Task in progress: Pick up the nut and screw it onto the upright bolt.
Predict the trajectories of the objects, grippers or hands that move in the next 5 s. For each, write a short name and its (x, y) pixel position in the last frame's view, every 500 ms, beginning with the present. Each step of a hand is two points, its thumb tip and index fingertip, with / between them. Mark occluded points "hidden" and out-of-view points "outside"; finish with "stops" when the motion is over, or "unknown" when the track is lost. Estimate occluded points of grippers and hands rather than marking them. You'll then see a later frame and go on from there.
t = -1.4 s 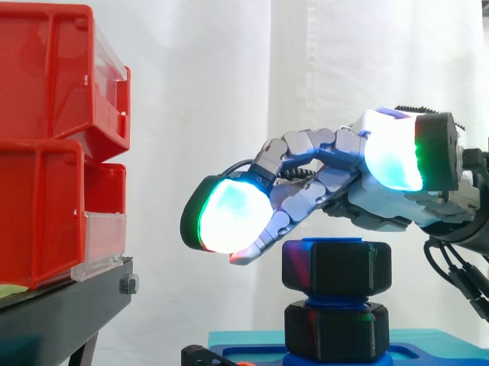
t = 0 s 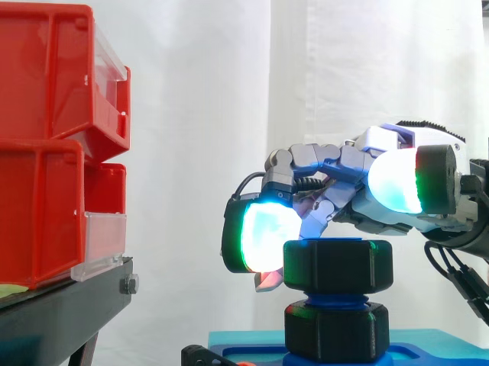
five-fingered robot hand: (371, 180)/(265, 269) (374, 173)/(288, 261) (376, 166)/(310, 253) (378, 153)/(315, 236) (377, 128)/(252, 201) (368, 157)/(225, 235) (378, 182)/(246, 280) (377, 176)/(248, 263) (376, 170)/(249, 247) (375, 155)/(232, 220) (374, 176)/(230, 257)

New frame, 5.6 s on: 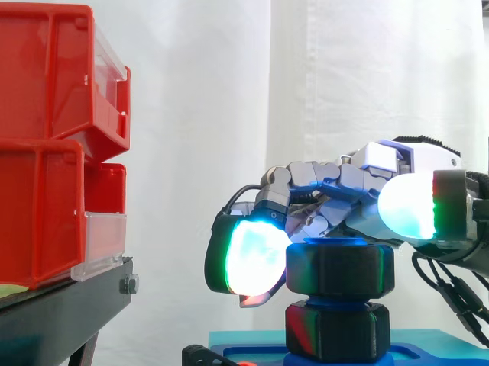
five-fingered robot hand: (380, 205)/(249, 292) (376, 197)/(269, 277) (377, 194)/(271, 271) (380, 192)/(235, 272) (383, 206)/(247, 290) (379, 209)/(276, 294) (377, 212)/(307, 297) (374, 179)/(270, 264) (374, 153)/(237, 230) (381, 182)/(240, 274) (382, 189)/(257, 280)

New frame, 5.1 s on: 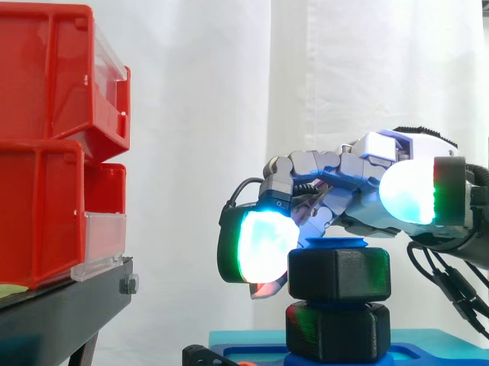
five-fingered robot hand: (382, 191)/(261, 281) (378, 192)/(281, 281) (376, 194)/(303, 281) (376, 171)/(262, 250) (383, 169)/(235, 249) (389, 189)/(244, 284) (387, 191)/(260, 286) (383, 194)/(283, 287) (383, 187)/(283, 275) (381, 165)/(257, 249) (382, 163)/(238, 250)

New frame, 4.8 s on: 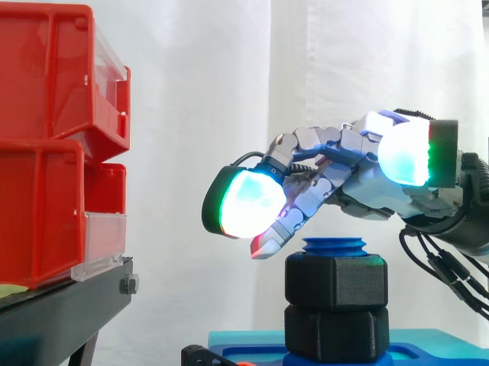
five-fingered robot hand: (380, 153)/(240, 235) (384, 179)/(235, 273) (391, 204)/(256, 294) (384, 202)/(295, 292) (379, 182)/(293, 270) (379, 165)/(272, 251) (383, 172)/(263, 259) (387, 179)/(253, 267) (389, 185)/(261, 273) (388, 188)/(295, 274) (389, 179)/(293, 262)

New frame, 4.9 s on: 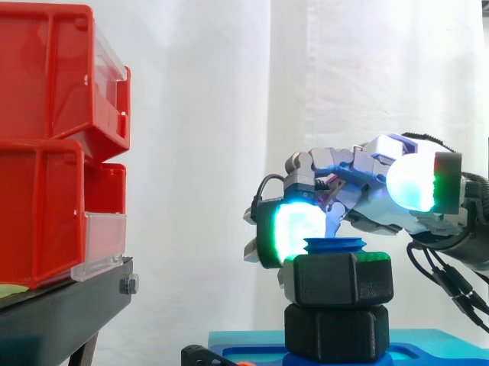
five-fingered robot hand: (389, 181)/(299, 266) (389, 173)/(268, 248) (387, 156)/(240, 232) (383, 159)/(223, 246) (385, 175)/(219, 270) (386, 184)/(223, 282) (387, 188)/(239, 290) (392, 193)/(264, 288) (395, 194)/(285, 280) (393, 169)/(270, 250) (381, 147)/(239, 233)

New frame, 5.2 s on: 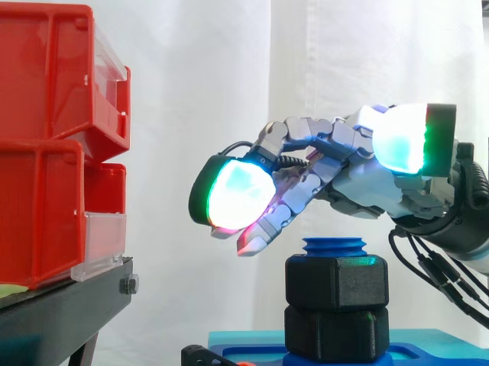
five-fingered robot hand: (376, 138)/(226, 226) (375, 157)/(206, 250) (387, 185)/(221, 282) (388, 208)/(248, 304) (390, 213)/(273, 300) (390, 208)/(270, 291) (392, 202)/(252, 289) (393, 197)/(234, 287) (393, 197)/(227, 287) (392, 203)/(239, 289) (393, 207)/(255, 289)

